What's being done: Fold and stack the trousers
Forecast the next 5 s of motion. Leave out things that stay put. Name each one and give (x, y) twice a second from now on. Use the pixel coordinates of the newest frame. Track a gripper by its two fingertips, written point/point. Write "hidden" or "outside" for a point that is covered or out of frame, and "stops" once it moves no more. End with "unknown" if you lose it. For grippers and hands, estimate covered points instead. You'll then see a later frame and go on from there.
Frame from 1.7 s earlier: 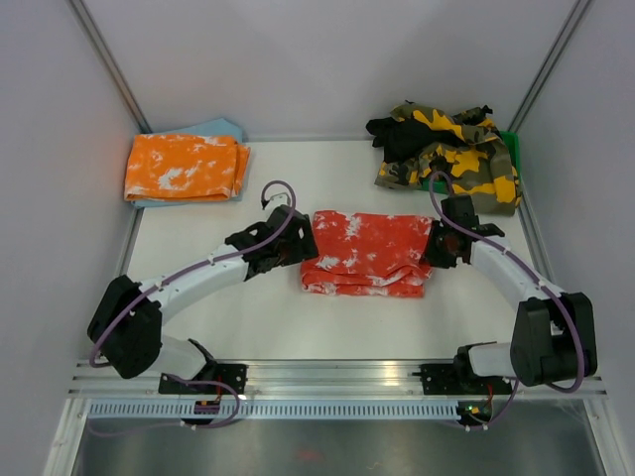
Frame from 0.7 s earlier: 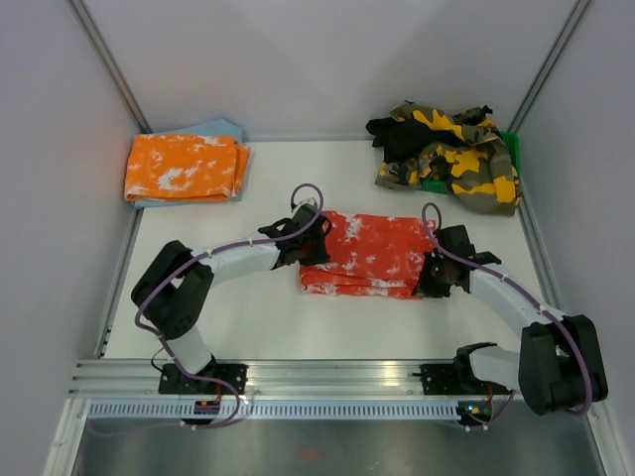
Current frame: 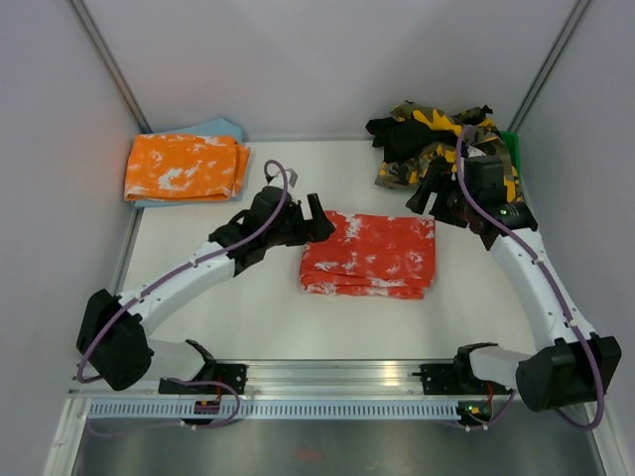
red tie-dye trousers: (367, 254) (367, 254) (367, 254) (344, 232) (279, 161) (243, 156) (224, 155) (204, 143) (198, 141) (192, 147) (190, 152)
robot's left gripper: (303, 231)/(333, 228) (295, 254)/(323, 249) (319, 253)/(326, 251) (308, 224)/(308, 224) (236, 136)/(236, 136) (200, 155)/(200, 155) (178, 153)/(178, 153) (163, 141)/(163, 141) (143, 142)/(143, 142) (137, 145)/(138, 145) (132, 155)/(153, 141)
robot's right gripper: (409, 204)/(437, 213) (411, 254)/(436, 266) (407, 256)/(417, 262) (389, 241)/(389, 241) (315, 154)/(315, 154) (282, 163)/(282, 163) (266, 159)/(279, 166) (280, 181)/(299, 186) (248, 201)/(269, 200) (217, 175)/(242, 173) (230, 197)/(256, 193)

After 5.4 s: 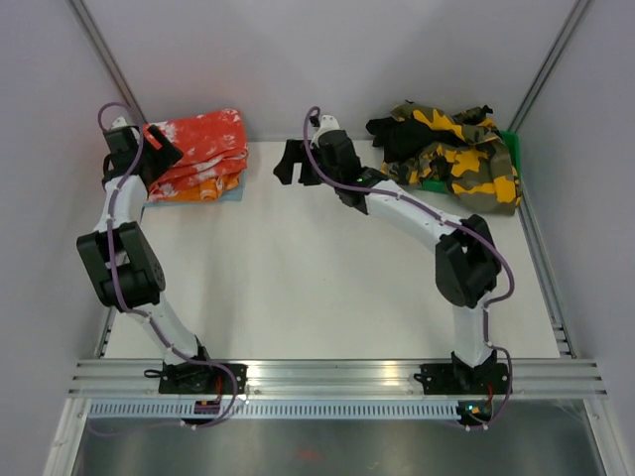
robot's left gripper: (158, 172)/(180, 153) (194, 178)/(214, 157) (198, 189)/(217, 169) (212, 185)/(232, 172) (231, 178)/(252, 172) (234, 180)/(256, 177) (237, 177)/(262, 170) (260, 168)/(272, 143) (256, 177)/(261, 148) (242, 169)/(244, 140) (244, 160)/(244, 156)
robot's right gripper: (275, 172)/(303, 170) (321, 187)/(350, 184) (314, 185)/(342, 184) (309, 184)/(337, 184) (309, 186)/(337, 186) (310, 187)/(338, 188) (311, 192)/(339, 192) (316, 189)/(345, 190) (318, 191)/(347, 191) (318, 194)/(346, 194) (316, 198)/(344, 198)

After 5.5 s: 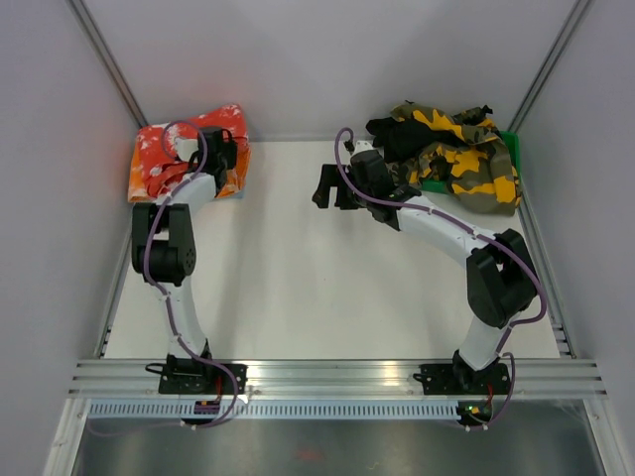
robot's left gripper: (234, 145)/(234, 145) (196, 131)/(196, 131) (214, 147)/(214, 147) (240, 174)/(240, 174) (232, 184)/(241, 156) (173, 212)/(175, 182) (164, 201)/(164, 178) (162, 187)/(163, 186) (152, 170)/(152, 170) (141, 169)/(142, 164) (137, 175)/(142, 158)
robot's right gripper: (314, 198)/(342, 197) (302, 197)/(328, 195) (284, 191)/(310, 187) (301, 178)/(329, 175) (304, 186)/(331, 182) (316, 191)/(345, 186) (322, 193)/(351, 188) (321, 202)/(350, 197) (317, 203)/(345, 199) (313, 205)/(340, 201) (310, 201)/(337, 196)

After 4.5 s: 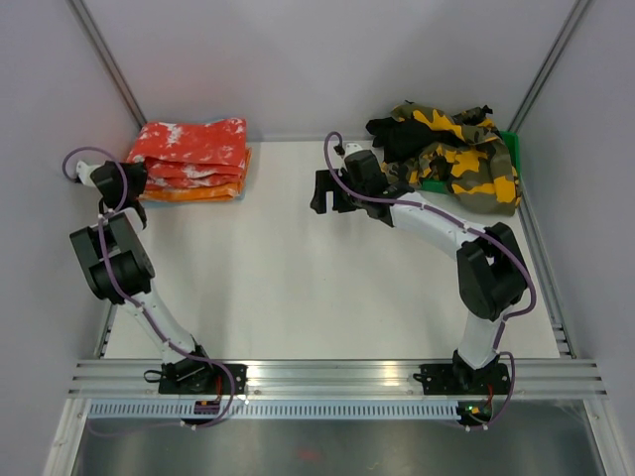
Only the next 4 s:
robot's left gripper: (140, 170)/(142, 163) (136, 172)/(140, 156) (146, 136)/(146, 136) (168, 172)/(168, 172) (171, 176)/(171, 172) (164, 176)/(172, 157) (187, 209)/(218, 207) (195, 234)/(229, 236) (186, 236)/(221, 234)
robot's right gripper: (313, 205)/(340, 201) (310, 200)/(337, 196) (312, 198)/(339, 194) (314, 201)/(341, 196) (317, 184)/(345, 180) (351, 184)/(383, 181) (416, 208)/(451, 210) (427, 225)/(462, 232) (419, 221)/(454, 229)

